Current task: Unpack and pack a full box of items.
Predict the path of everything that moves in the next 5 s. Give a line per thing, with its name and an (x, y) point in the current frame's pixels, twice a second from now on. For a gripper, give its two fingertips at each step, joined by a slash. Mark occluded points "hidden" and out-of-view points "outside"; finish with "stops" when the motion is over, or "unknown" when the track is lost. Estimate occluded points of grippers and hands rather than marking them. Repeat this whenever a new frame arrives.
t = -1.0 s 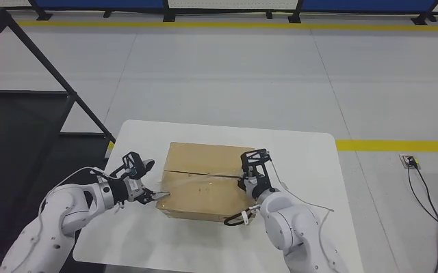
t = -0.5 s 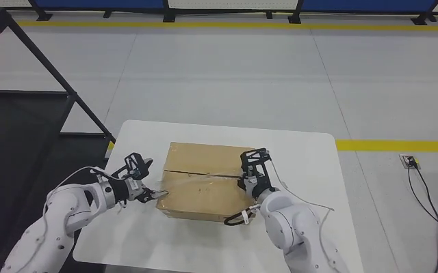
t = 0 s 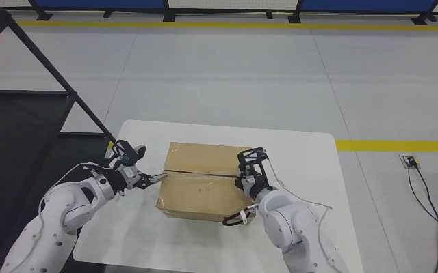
robot's left gripper: (143, 146)/(168, 177) (143, 143)/(170, 171) (145, 142)/(171, 170) (132, 138)/(161, 163) (105, 138)/(132, 158) (83, 143)/(110, 165) (76, 147)/(103, 170) (85, 146)/(112, 172) (91, 143)/(118, 171) (94, 142)/(121, 170) (97, 142)/(124, 170)
robot's right gripper: (237, 168)/(237, 168) (222, 174)/(222, 174) (218, 171)/(218, 171) (205, 170)/(206, 170) (189, 171)/(190, 171) (171, 170)/(172, 170) (163, 171)/(164, 171) (172, 171)/(173, 171) (198, 168)/(198, 168) (215, 167)/(216, 167) (217, 173)/(217, 173)

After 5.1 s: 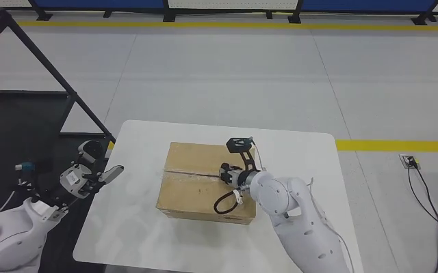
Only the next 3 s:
robot's left gripper: (96, 142)/(123, 170) (95, 142)/(122, 168) (94, 140)/(122, 167) (99, 139)/(127, 167) (101, 140)/(128, 169) (89, 134)/(116, 163) (88, 134)/(110, 162)
robot's right gripper: (219, 170)/(219, 170) (211, 165)/(211, 165) (220, 168)/(220, 168) (241, 169)/(241, 169) (252, 172)/(252, 172) (272, 165)/(272, 165) (286, 160)/(297, 166)

